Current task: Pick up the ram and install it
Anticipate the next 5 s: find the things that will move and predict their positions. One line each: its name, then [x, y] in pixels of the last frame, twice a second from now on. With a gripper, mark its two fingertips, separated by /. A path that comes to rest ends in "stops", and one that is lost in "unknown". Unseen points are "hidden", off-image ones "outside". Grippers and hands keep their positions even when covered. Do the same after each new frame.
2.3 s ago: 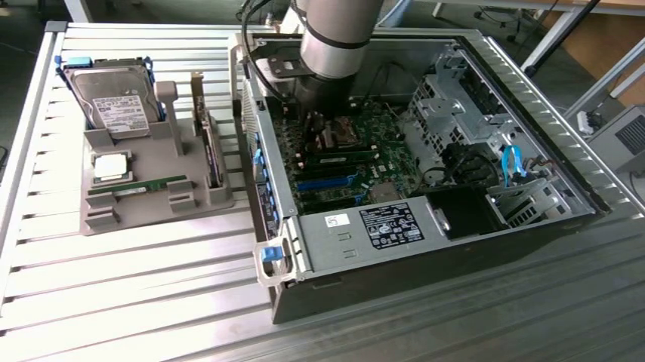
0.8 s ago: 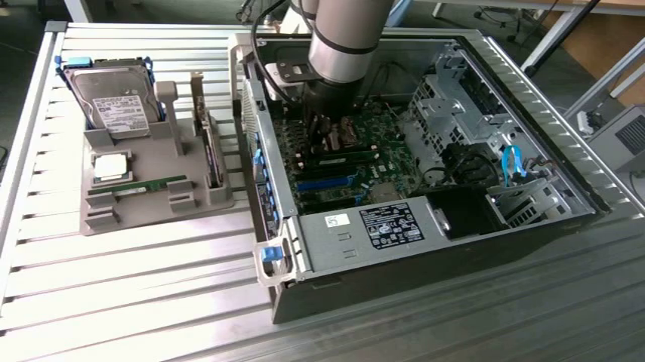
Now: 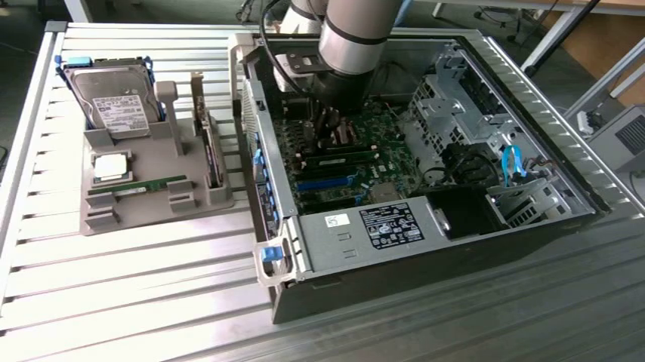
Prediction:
black robot gripper: [313, 146]/[316, 142] [335, 143]/[338, 139] [351, 141]/[355, 137] [361, 140]/[365, 136] [369, 138]/[373, 134] [374, 133]/[379, 129] [381, 127]/[386, 123] [390, 119]/[395, 115] [395, 113]/[400, 110] [399, 111]/[404, 108] [402, 112]/[407, 109]

